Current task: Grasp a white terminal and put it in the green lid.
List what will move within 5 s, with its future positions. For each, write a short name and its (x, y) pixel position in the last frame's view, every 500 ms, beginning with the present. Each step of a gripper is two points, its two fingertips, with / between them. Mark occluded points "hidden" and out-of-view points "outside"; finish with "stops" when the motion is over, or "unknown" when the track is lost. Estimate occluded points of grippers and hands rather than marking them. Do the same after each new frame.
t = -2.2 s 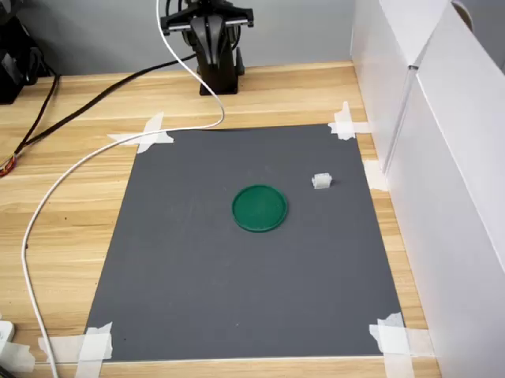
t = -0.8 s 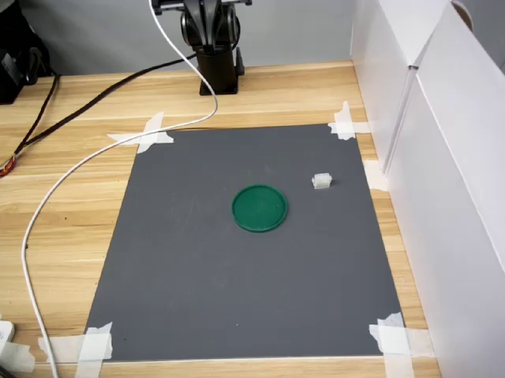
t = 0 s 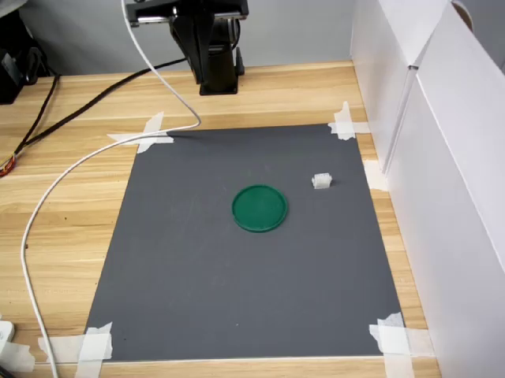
gripper: (205, 85)/(205, 85) (218, 108)/(218, 108) (287, 102)/(287, 102) (305, 109)/(304, 111) (313, 113)/(311, 141) (319, 127)/(320, 159) (318, 146)/(319, 179) (321, 154)/(324, 186) (320, 155)/(322, 188) (314, 161)/(316, 192) (315, 170)/(316, 188)

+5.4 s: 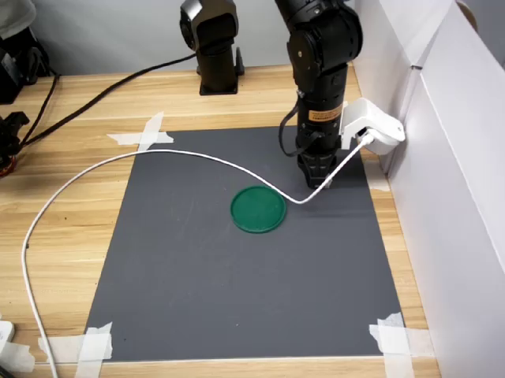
white terminal: (323, 181) (291, 160) (259, 139) (226, 118) (240, 180) (259, 198) (254, 202) (255, 200) (248, 201) stops
gripper: (315, 176)/(315, 181) (309, 138)/(309, 143) (283, 96)/(281, 100) (225, 119)/(220, 122) (236, 179)/(232, 183) (263, 191)/(259, 196) (251, 194)/(247, 199) (257, 189)/(246, 201) (266, 179)/(248, 199) (213, 7)/(212, 7) outside

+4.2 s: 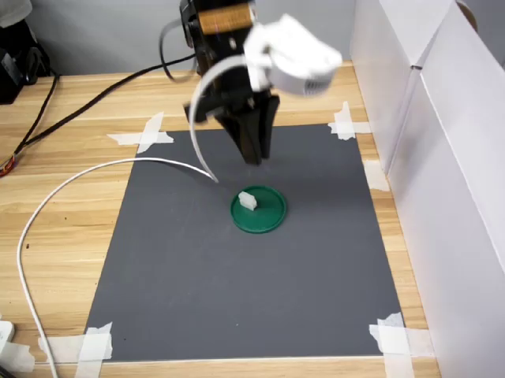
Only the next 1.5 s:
gripper: (262, 155)/(255, 160) outside outside (199, 73)/(199, 73)

